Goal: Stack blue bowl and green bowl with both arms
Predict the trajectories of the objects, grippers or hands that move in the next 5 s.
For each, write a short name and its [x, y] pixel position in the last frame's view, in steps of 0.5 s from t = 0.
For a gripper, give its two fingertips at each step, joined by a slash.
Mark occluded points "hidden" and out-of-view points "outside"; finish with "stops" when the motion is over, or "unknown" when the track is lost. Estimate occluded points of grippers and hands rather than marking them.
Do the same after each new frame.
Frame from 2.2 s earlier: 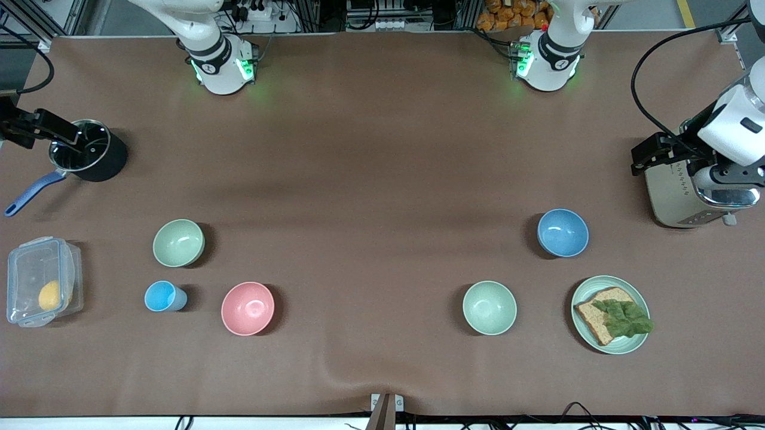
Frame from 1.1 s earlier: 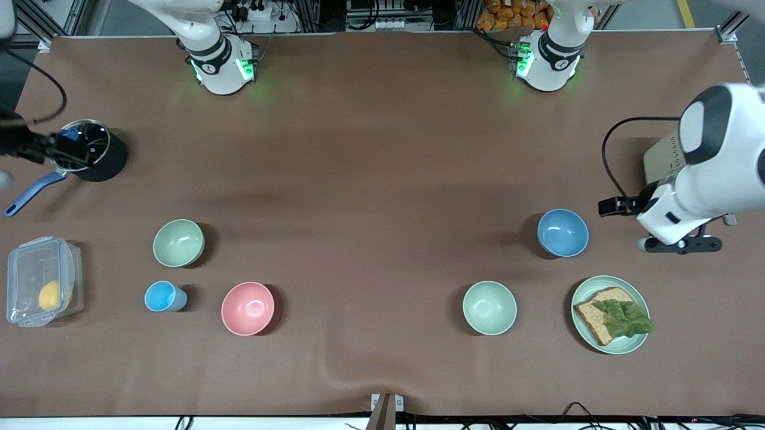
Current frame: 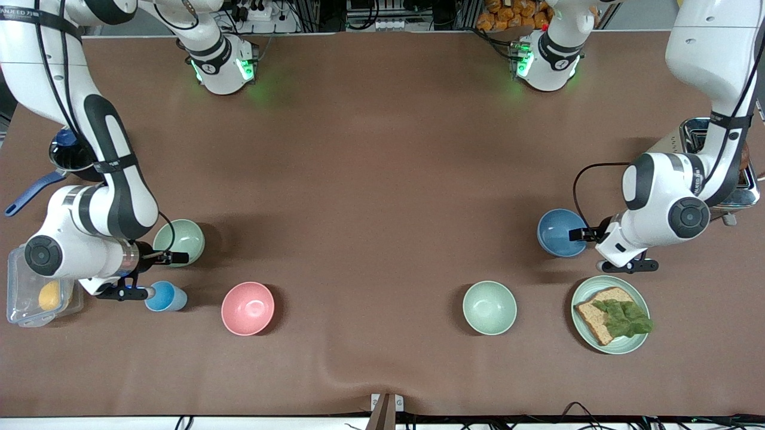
green bowl: [178, 244] [178, 244] [178, 244] [184, 246] [190, 249] [210, 249] [241, 249] [298, 254] [344, 251] [384, 243] [394, 244]
blue bowl: [563, 233] [563, 233] [562, 235] [563, 240] [567, 242] [568, 238] [566, 232] [574, 213] [575, 200] [572, 191] [537, 186]
robot's left gripper: [573, 238]/[606, 237] [571, 238]/[596, 237] [580, 237]/[583, 237] [582, 239]/[583, 239] [592, 243]/[594, 243] [586, 238]/[588, 238] [592, 234]/[594, 234] [600, 219]/[602, 219] [611, 191]/[613, 191] [600, 193]/[602, 193] [565, 189]/[567, 189]
robot's right gripper: [154, 258]/[185, 259] [146, 255]/[177, 253] [151, 250]/[179, 248] [165, 250]/[171, 249] [168, 250]/[169, 250] [183, 250]/[184, 250] [221, 249]/[222, 249] [271, 253]/[273, 253] [339, 248]/[340, 248] [364, 236]/[365, 236] [376, 235]/[377, 236]

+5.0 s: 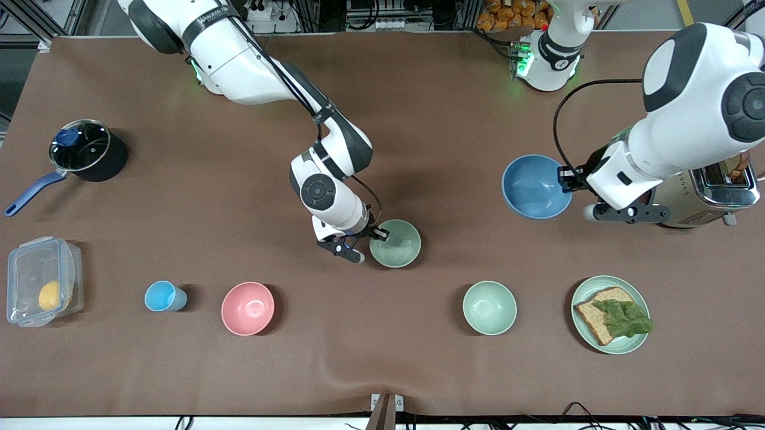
blue bowl: [537, 186] [508, 194] [479, 201] [452, 209] [432, 220] [414, 230] [401, 237] [395, 242] stops
robot's left gripper: [565, 189]/[567, 189] [555, 191]/[557, 191] [526, 193]/[528, 193] [474, 209]/[476, 209] [457, 219]/[458, 218] [437, 228]/[439, 228] [423, 233]/[425, 232] [417, 237]/[418, 237] [415, 239]/[417, 239] [413, 238]/[415, 237] [409, 238]/[419, 236]
robot's right gripper: [376, 235]/[377, 236] [361, 237]/[381, 246] [333, 243]/[354, 266] [348, 248]/[362, 275] [353, 249]/[365, 276] [362, 249]/[372, 277] [363, 249]/[373, 276] [364, 248]/[374, 276] [363, 249]/[373, 276] [362, 249]/[373, 276] [356, 254]/[367, 281]

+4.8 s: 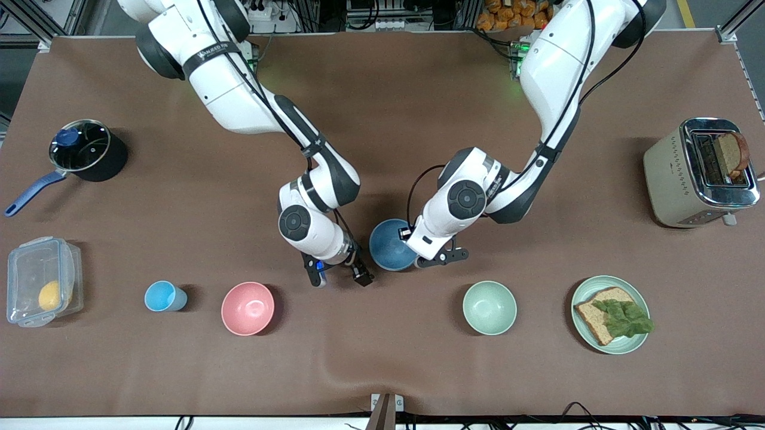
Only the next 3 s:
robot's left gripper: [411, 238]/[417, 236] [404, 243]/[425, 239] [465, 250]/[503, 241] [561, 211]/[607, 200] [590, 186]/[637, 173] [614, 171]/[663, 165] [644, 163]/[691, 164]
robot's right gripper: [360, 251]/[371, 278] [350, 253]/[363, 279] [317, 249]/[336, 274] [256, 246]/[281, 267] [193, 238]/[226, 245] [90, 218]/[131, 213] [67, 170]/[114, 167]

